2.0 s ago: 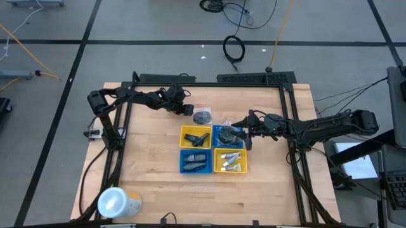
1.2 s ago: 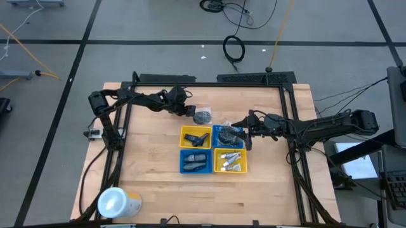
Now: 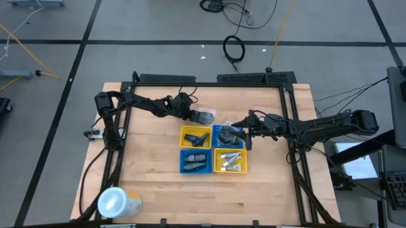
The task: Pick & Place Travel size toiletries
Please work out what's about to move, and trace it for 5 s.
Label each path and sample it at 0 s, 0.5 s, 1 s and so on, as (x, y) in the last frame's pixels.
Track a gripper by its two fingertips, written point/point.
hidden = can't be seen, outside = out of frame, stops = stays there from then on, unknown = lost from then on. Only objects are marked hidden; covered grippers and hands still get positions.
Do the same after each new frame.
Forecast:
robot's left gripper: (194, 120)/(197, 121) (196, 118)/(196, 118) (195, 110)/(195, 110) (197, 116)/(197, 116) (190, 107)/(192, 108) (190, 107)/(194, 109) (189, 105)/(194, 108) (191, 107)/(196, 109) (193, 110)/(197, 112) (195, 112)/(196, 113) (196, 112)/(196, 112)

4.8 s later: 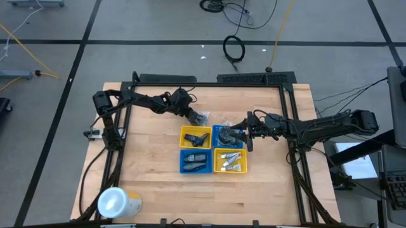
dark round item in clear plastic bag: (200, 118) (197, 112) (202, 113) (206, 117) (209, 120) (210, 123) (212, 126) (219, 131) (227, 134) stops
robot's left gripper: (195, 113)/(195, 113) (197, 106)/(197, 106) (199, 107)/(199, 107) (204, 110)/(204, 110) (205, 112)/(205, 112) (210, 115)/(210, 115) (209, 113)/(210, 114) (207, 110)/(209, 116) (205, 122)/(207, 128) (205, 126)/(207, 132) (205, 126)/(207, 132)
robot's right gripper: (230, 134)/(230, 128) (230, 134)/(230, 128) (229, 132)/(230, 126) (225, 131)/(225, 125) (222, 128)/(221, 122) (217, 128)/(217, 124) (217, 128)/(217, 127) (223, 133)/(223, 133) (231, 137)/(231, 137) (233, 137)/(233, 136) (233, 138)/(233, 132)

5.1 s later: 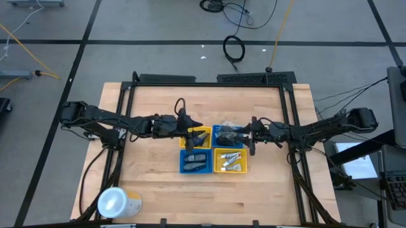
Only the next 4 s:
robot's left gripper: (204, 125)/(206, 131) (179, 114)/(181, 120) (162, 117)/(165, 122) (161, 122)/(163, 126) stops
robot's right gripper: (233, 137)/(234, 131) (245, 134)/(245, 129) (251, 137)/(251, 131) (250, 139)/(250, 134) (250, 139)/(250, 133) (257, 133)/(256, 128) stops

